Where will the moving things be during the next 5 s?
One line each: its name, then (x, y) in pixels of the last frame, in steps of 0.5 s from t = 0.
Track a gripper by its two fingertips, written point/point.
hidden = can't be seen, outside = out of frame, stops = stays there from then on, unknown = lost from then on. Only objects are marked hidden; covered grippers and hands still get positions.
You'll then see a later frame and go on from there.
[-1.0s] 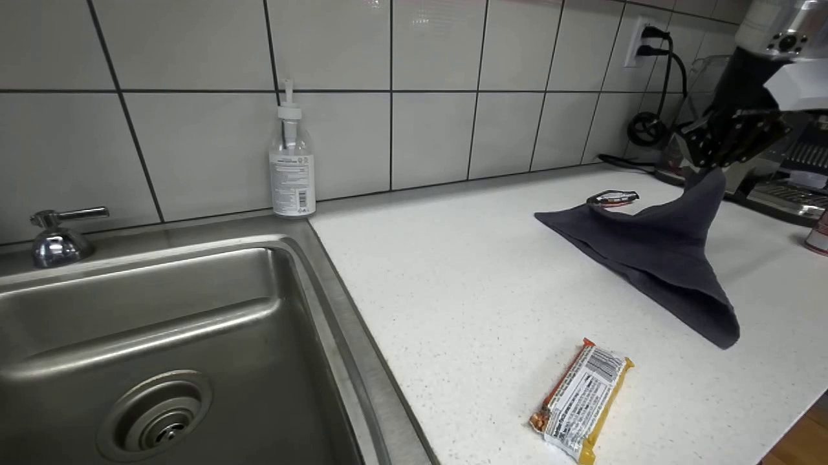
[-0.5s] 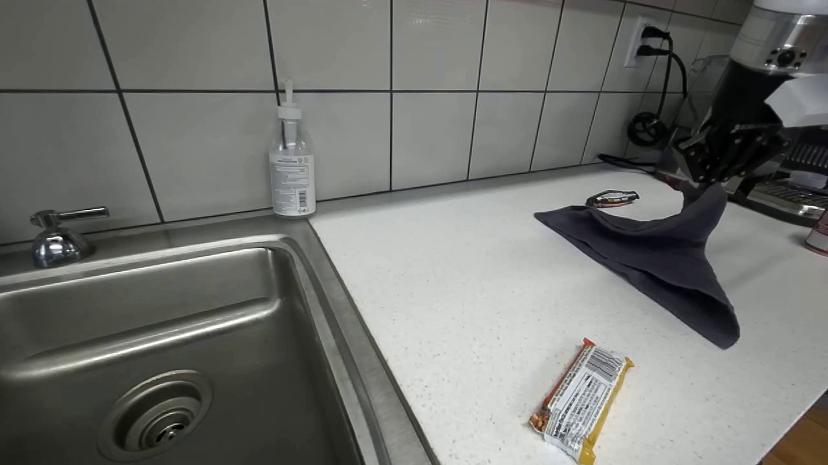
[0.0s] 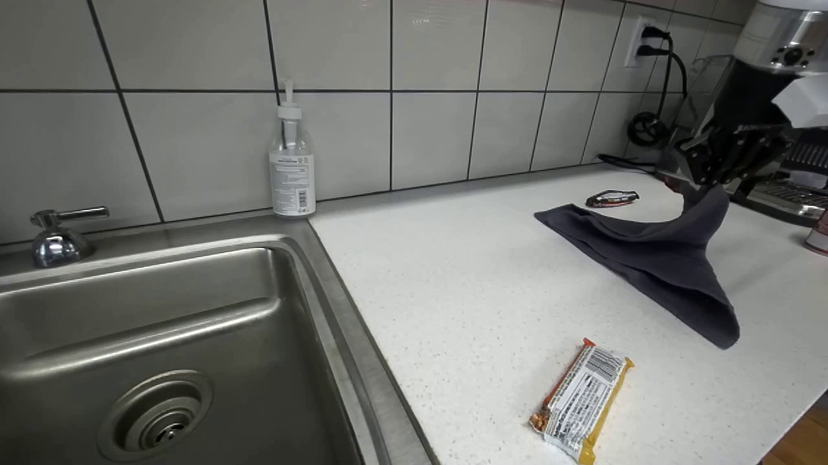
dark gray cloth towel: (660, 256) (661, 255) (661, 258) (661, 261) (663, 263) (664, 264) (665, 265) (666, 267) (671, 272) stops
gripper: (697, 204)/(695, 204) (703, 200)/(700, 200) (706, 212)/(704, 212) (716, 222)/(714, 223) (724, 231)/(722, 231) (725, 239)/(723, 239) (728, 244)/(725, 244) (729, 250)/(727, 251) (739, 255)/(726, 258) (763, 246)/(708, 257) (776, 242)/(703, 253)

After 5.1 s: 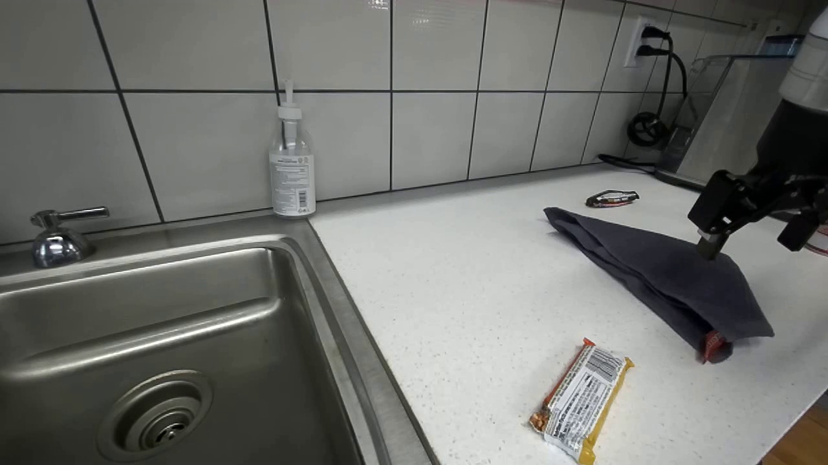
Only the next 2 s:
gripper: (781, 244)/(708, 256) (796, 237)/(727, 251) (805, 225)/(750, 245) (810, 222)/(773, 245) outside/(811, 242)

